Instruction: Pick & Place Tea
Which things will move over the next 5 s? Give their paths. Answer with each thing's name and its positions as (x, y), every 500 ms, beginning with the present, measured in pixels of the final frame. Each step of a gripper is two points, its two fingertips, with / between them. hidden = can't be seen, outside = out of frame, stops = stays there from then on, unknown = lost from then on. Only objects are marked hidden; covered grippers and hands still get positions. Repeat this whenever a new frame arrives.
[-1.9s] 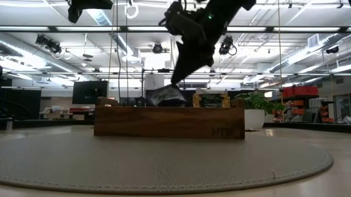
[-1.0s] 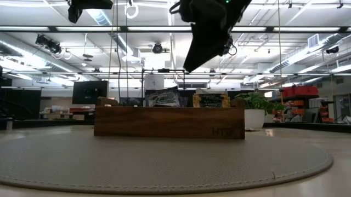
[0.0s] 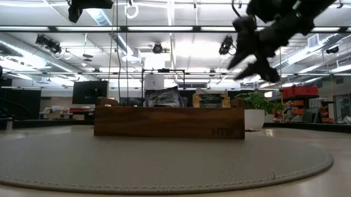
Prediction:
robot's left gripper: (112, 7)/(113, 4) (112, 7)/(113, 4) (112, 7)/(113, 4) (112, 7)/(113, 4) (112, 7)/(113, 4) (112, 7)/(113, 4) (112, 7)/(113, 4) (113, 8)/(114, 5) (126, 23)/(127, 21) (127, 21)/(128, 18) (127, 20)/(128, 17)
robot's right gripper: (227, 68)/(233, 79) (248, 101)/(268, 114) (249, 114)/(269, 124) (246, 122)/(266, 132) (246, 127)/(264, 136) (250, 130)/(257, 133) (248, 129)/(248, 129) (240, 113)/(240, 113) (229, 100)/(232, 104) (224, 118)/(234, 122) (229, 134)/(237, 135)

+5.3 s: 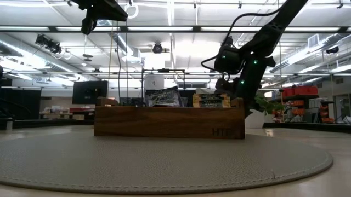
beige tea packet: hidden hidden (197, 33) (193, 30) (185, 32) (180, 29) (180, 30) (182, 27) stops
robot's left gripper: (127, 20)/(128, 17) (127, 22)/(128, 19) (137, 22)/(140, 13) (162, 33)/(166, 16) (171, 34)/(175, 17) (172, 36)/(176, 20) (174, 27)/(174, 26) (173, 29)/(173, 29) (175, 27)/(175, 27) stops
robot's right gripper: (231, 132)/(232, 133) (221, 100)/(221, 100) (201, 44)/(201, 44) (192, 28)/(192, 28) (185, 34)/(185, 34) (180, 30)/(180, 30) (179, 27)/(180, 27) outside/(190, 7) (191, 2)/(192, 21) (188, 11)/(188, 25) (189, 23)/(189, 24)

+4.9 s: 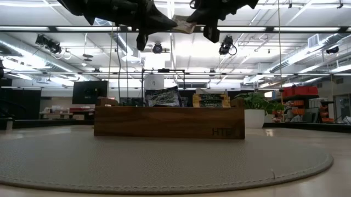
purple tea packet: (164, 102) (164, 102) (164, 102) (164, 102) (164, 102) (164, 102) (164, 102) (164, 102) (164, 102) (164, 101) (165, 95)
beige tea packet: (183, 25) (184, 29) (185, 32) (182, 29) (179, 25) (166, 20) (146, 22) (128, 56) (125, 79) (133, 91) (138, 104)
robot's left gripper: (176, 26)/(176, 26) (171, 26)/(172, 15) (172, 23)/(173, 9) (172, 23)/(173, 11) (173, 16)/(173, 16) (172, 13)/(172, 13) (138, 9)/(138, 9) (119, 51)/(119, 51) (120, 68)/(120, 68) (128, 79)/(128, 79) (142, 91)/(142, 90)
robot's right gripper: (188, 21)/(188, 22) (197, 32)/(197, 32) (191, 31)/(191, 31) (186, 25)/(186, 25) (183, 22)/(183, 22) (190, 7)/(190, 16) (196, 9)/(197, 22) (199, 15)/(201, 28) (201, 22)/(203, 34) (201, 24)/(204, 35) (202, 25)/(205, 36)

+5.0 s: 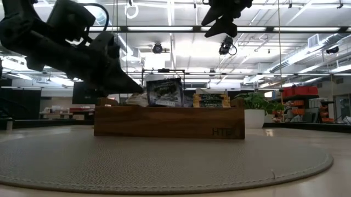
robot's left gripper: (142, 91)/(142, 90) (137, 88)/(137, 88) (131, 86)/(132, 84) (136, 77)/(138, 71) (139, 66)/(142, 59) (129, 87)/(133, 81) (114, 84)/(118, 81) (103, 102)/(113, 95) (98, 118)/(108, 114) (97, 126)/(107, 123) (101, 130)/(104, 129)
robot's right gripper: (202, 25)/(205, 36) (203, 26)/(206, 37) (203, 26)/(206, 37) (203, 26)/(206, 37) (204, 34)/(207, 44) (206, 39)/(209, 49) stops

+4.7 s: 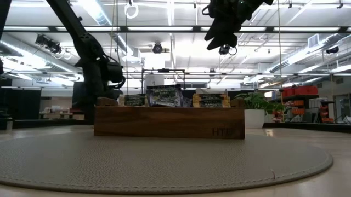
beige tea packet: hidden hidden hidden hidden (130, 90) (143, 61) (141, 52) (135, 48) (129, 78) (133, 89) (132, 101)
robot's left gripper: (97, 127)/(106, 125) (109, 129)/(109, 129) (113, 118)/(113, 118) (117, 101)/(117, 101) (127, 85)/(127, 85) (140, 49)/(140, 49) (140, 25)/(140, 25) (130, 30)/(130, 30) (122, 62)/(122, 62) (132, 70)/(132, 70) (129, 84)/(129, 83)

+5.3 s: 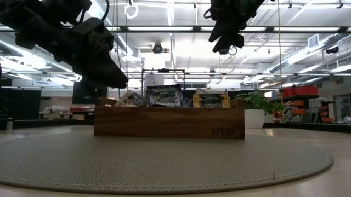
robot's left gripper: (127, 87)/(128, 81) (132, 66)/(135, 56) (132, 52)/(134, 42) (132, 49)/(135, 39) stops
robot's right gripper: (210, 42)/(213, 52) (208, 40)/(211, 50) (191, 48)/(197, 59) (189, 81)/(196, 90) (192, 99)/(199, 106) (189, 110)/(195, 115) (189, 117)/(195, 120) (195, 125)/(198, 127) (193, 126)/(195, 127) stops

